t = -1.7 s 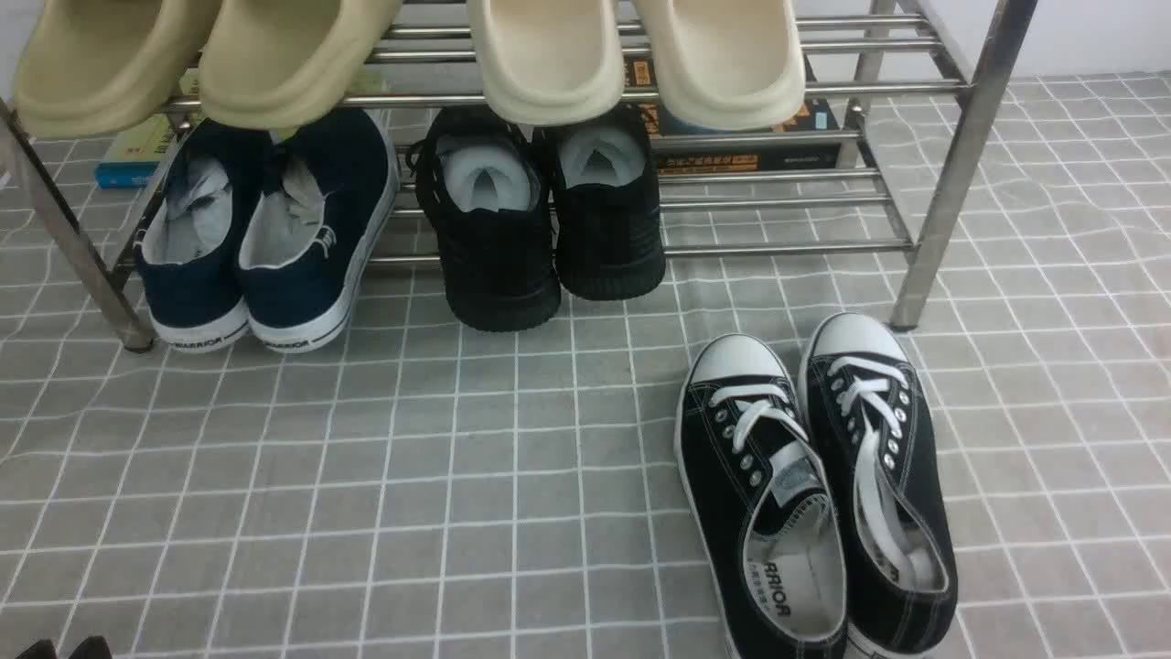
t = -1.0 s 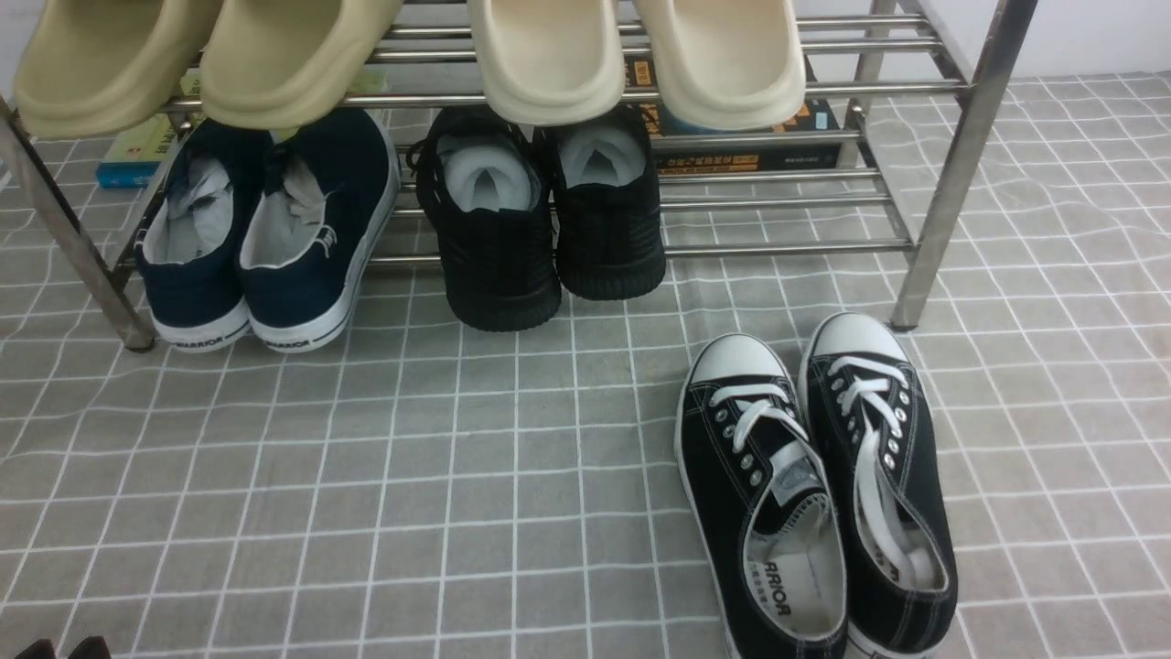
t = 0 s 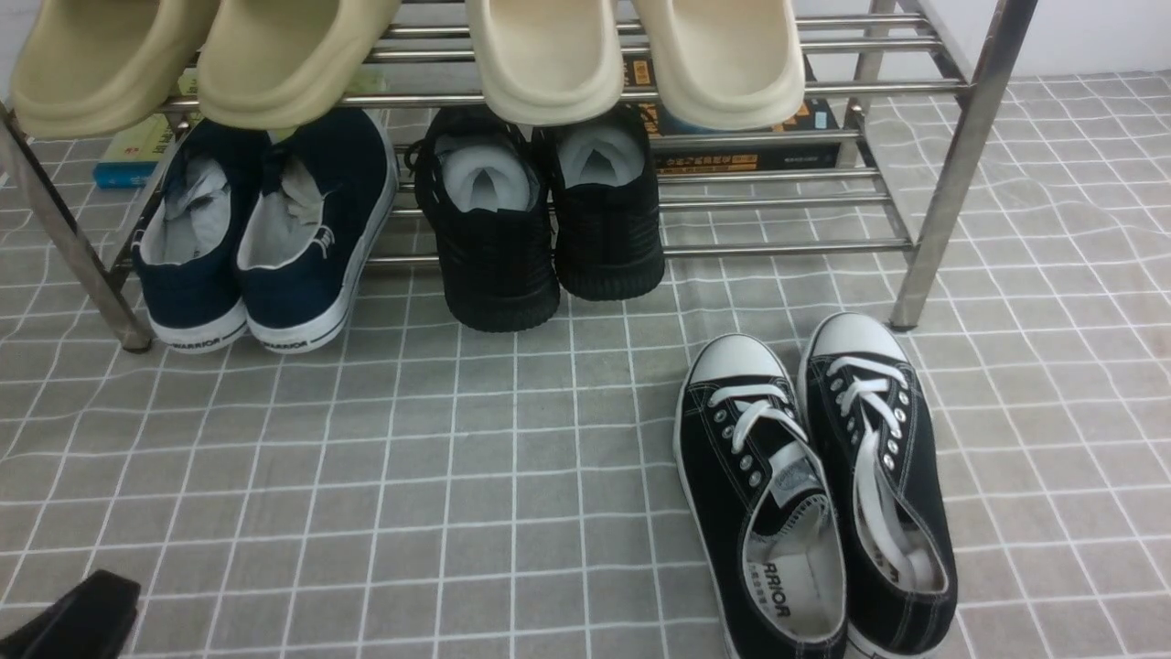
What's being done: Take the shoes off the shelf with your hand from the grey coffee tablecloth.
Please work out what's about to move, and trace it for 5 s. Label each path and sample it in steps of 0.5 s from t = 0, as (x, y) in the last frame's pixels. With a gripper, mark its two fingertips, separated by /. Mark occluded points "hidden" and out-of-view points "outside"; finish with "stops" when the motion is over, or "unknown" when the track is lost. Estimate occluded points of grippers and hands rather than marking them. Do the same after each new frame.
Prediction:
navy slip-on shoe: (201, 231) (201, 231) (201, 231) (201, 231) (201, 231) (202, 232) (205, 236) (143, 315) (110, 479) (105, 517) (103, 518)
robot's left gripper: (112, 615)/(115, 592) (72, 343)/(80, 334) (48, 334)/(71, 271) (86, 282)/(104, 222) (112, 298)/(128, 240) (116, 288)/(142, 235) (137, 296)/(151, 268) (47, 341)/(57, 332) outside/(5, 565) outside (177, 291)/(224, 248)

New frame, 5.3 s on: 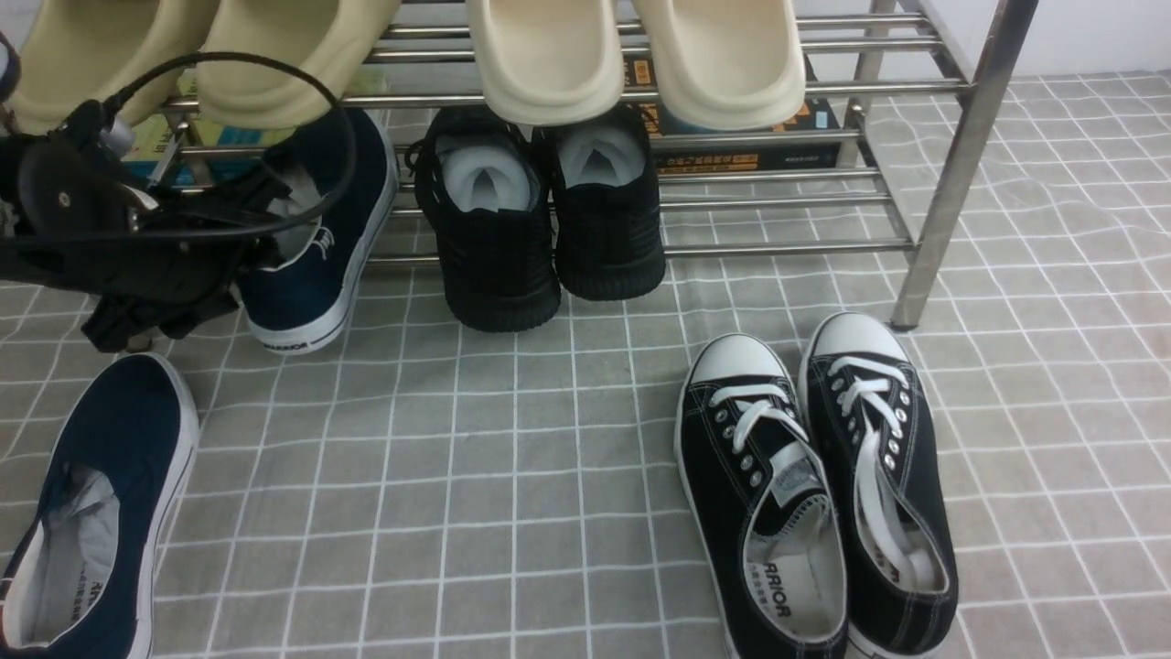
navy slip-on shoe: (317, 227) (285, 328) (254, 428) (253, 476) (272, 488) stops
robot's left gripper: (230, 295)/(272, 256) (242, 331)/(249, 325) (141, 503)/(150, 497) (163, 527)/(172, 522) (103, 521)/(157, 498) (58, 503)/(59, 502) (92, 554)/(94, 554) (72, 549)/(77, 549) (101, 613)/(107, 614) (74, 635)/(85, 635) outside

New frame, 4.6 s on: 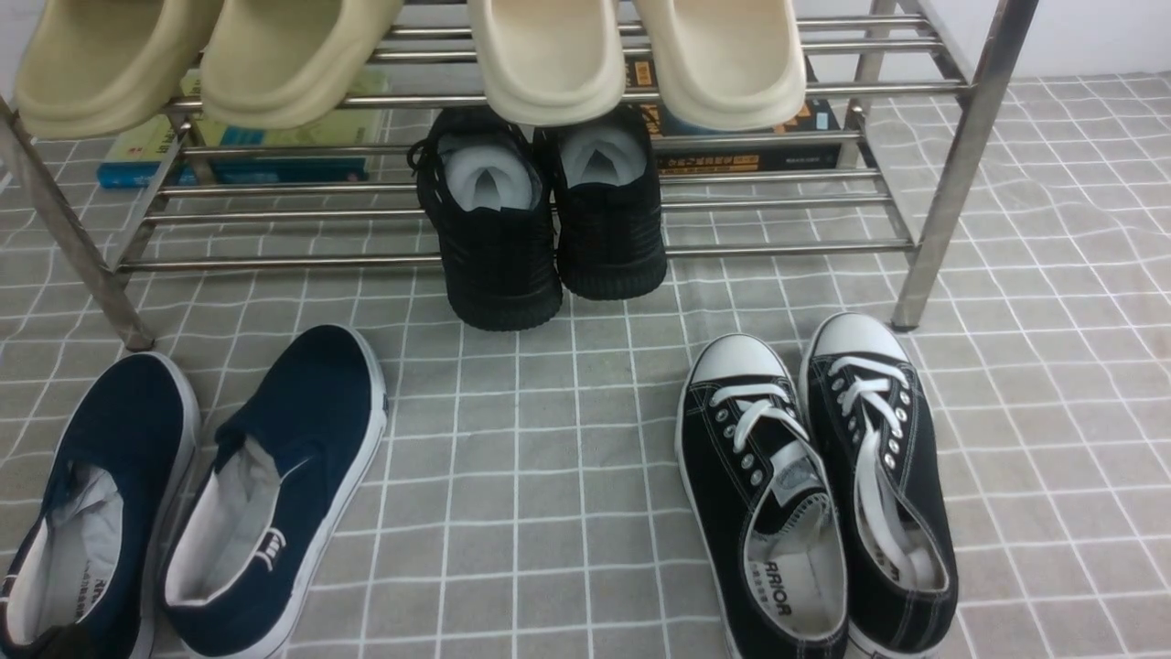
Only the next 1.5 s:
robot's left gripper: (60, 644)/(70, 643) outside outside outside

